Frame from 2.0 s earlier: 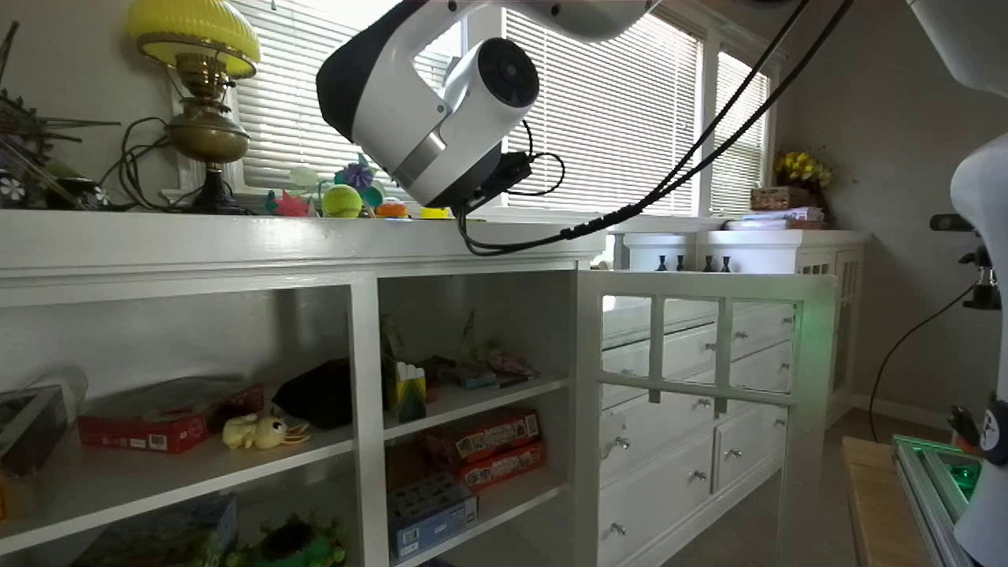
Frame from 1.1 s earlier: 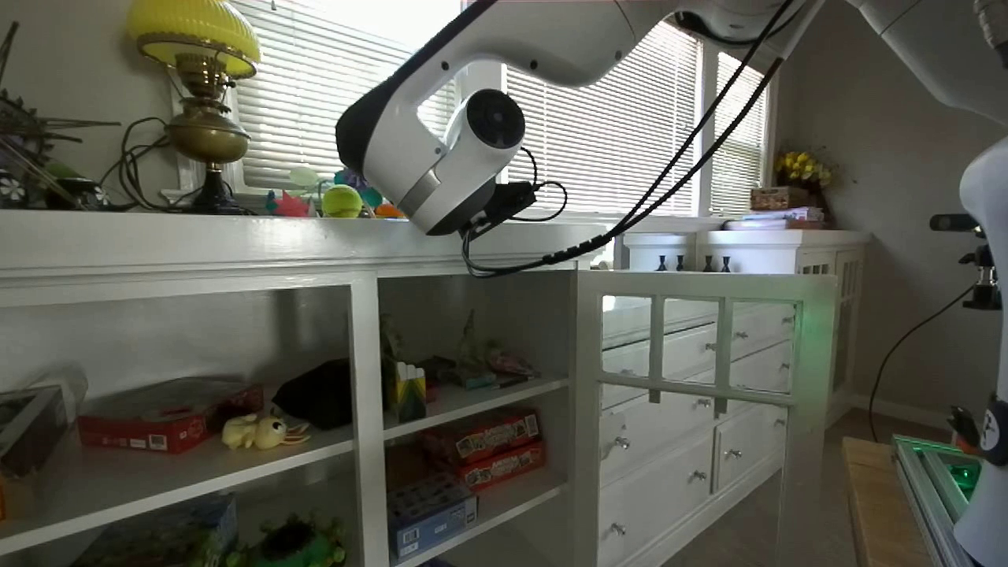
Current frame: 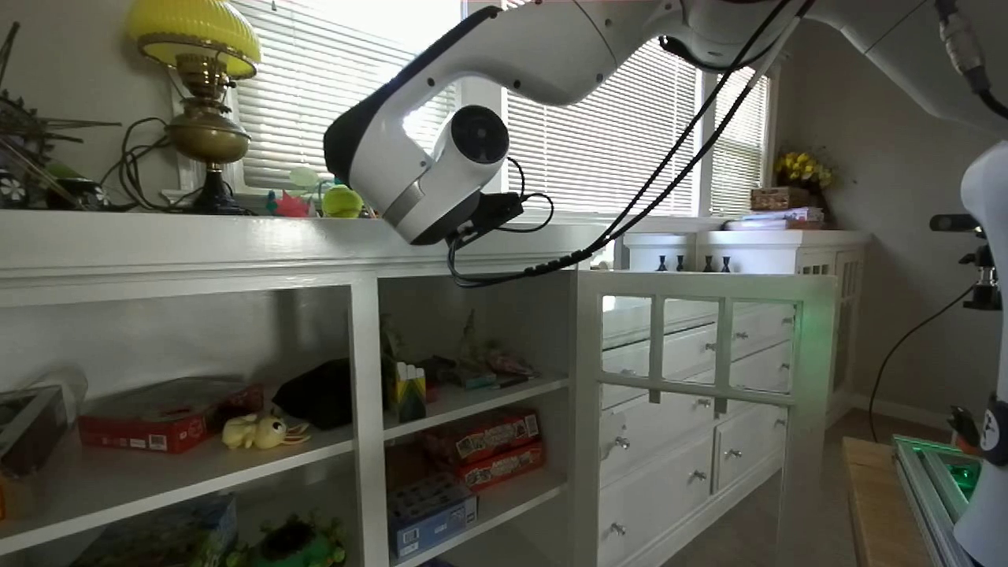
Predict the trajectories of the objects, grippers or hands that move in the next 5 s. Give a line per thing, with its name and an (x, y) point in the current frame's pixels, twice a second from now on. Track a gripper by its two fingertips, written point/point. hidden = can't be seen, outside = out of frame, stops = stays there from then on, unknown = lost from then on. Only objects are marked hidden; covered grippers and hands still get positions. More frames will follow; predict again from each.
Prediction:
gripper: (451, 189)/(424, 204) (424, 179)/(380, 199) (410, 192)/(361, 212) (431, 231)/(384, 253) (451, 264)/(408, 284) (451, 293)/(411, 310) (456, 317)/(420, 333) (459, 334)/(424, 351) stops

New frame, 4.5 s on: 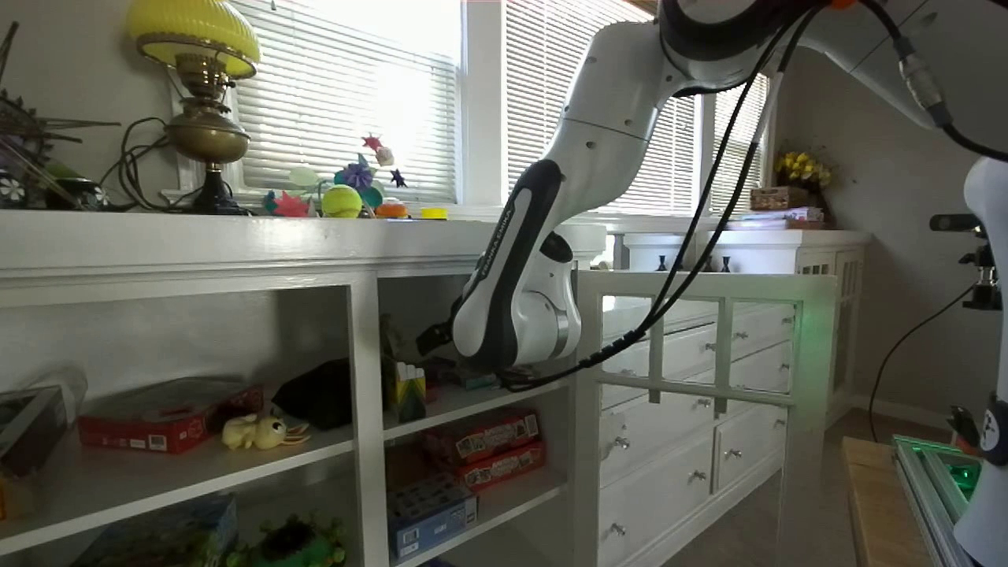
gripper: (456, 335)/(422, 350) (460, 339)/(425, 350) (456, 345)/(421, 353) (451, 352)/(416, 357) (448, 355)/(413, 360) (441, 361)/(417, 364) (436, 366)/(411, 369) (431, 366)/(408, 370) (429, 367)/(407, 370) (425, 368)/(404, 371) (427, 372)/(412, 374)

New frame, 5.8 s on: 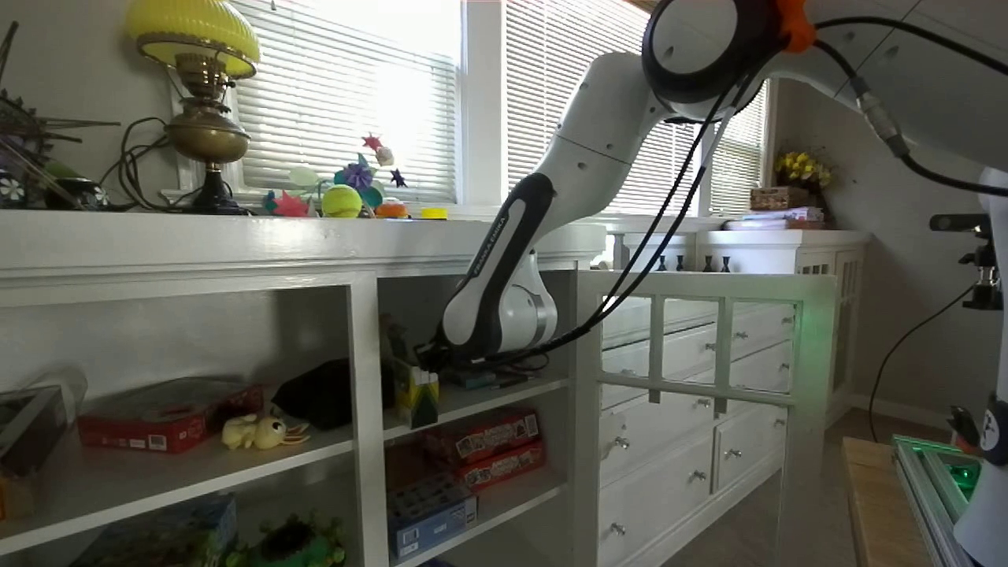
gripper: (431, 376)/(427, 376) (437, 373)/(433, 373) (443, 369)/(438, 370) (438, 368)/(434, 369) (431, 369)/(427, 370) (425, 369)/(421, 370) (428, 368)/(411, 370) (439, 363)/(404, 368) (446, 363)/(408, 369) (459, 357)/(422, 363) (461, 354)/(424, 360)

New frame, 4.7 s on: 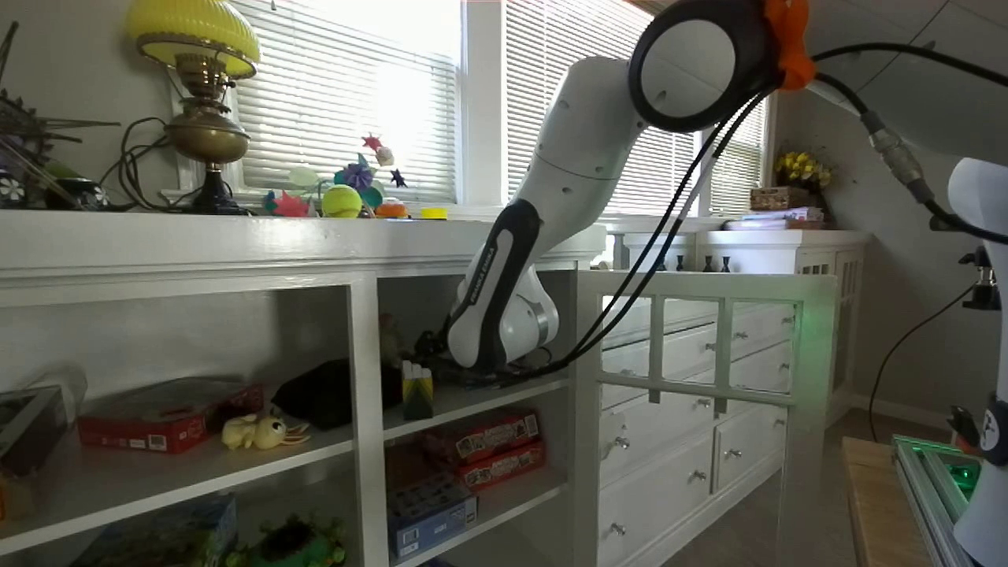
gripper: (462, 354)/(425, 360) (458, 354)/(421, 360) (461, 353)/(422, 359) (466, 354)/(428, 357) (458, 358)/(432, 360) (470, 357)/(442, 358) (466, 355)/(441, 355) (459, 354)/(434, 354) (453, 356)/(435, 356) (445, 363)/(429, 362) (442, 367)/(429, 366)

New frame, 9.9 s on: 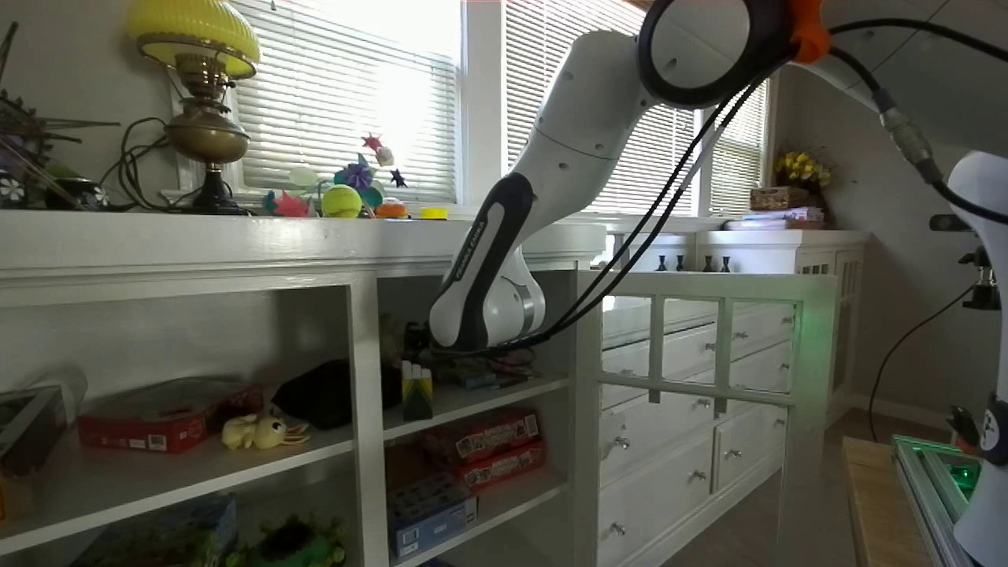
gripper: (444, 357)/(414, 357) (451, 356)/(412, 356) (449, 360)/(425, 359) (450, 363)/(426, 362) (443, 366)/(428, 365) (440, 366)/(432, 366) (437, 366)/(435, 366) (437, 366)/(435, 366) (433, 361)/(431, 361) (429, 349)/(427, 349) (415, 340)/(413, 340)

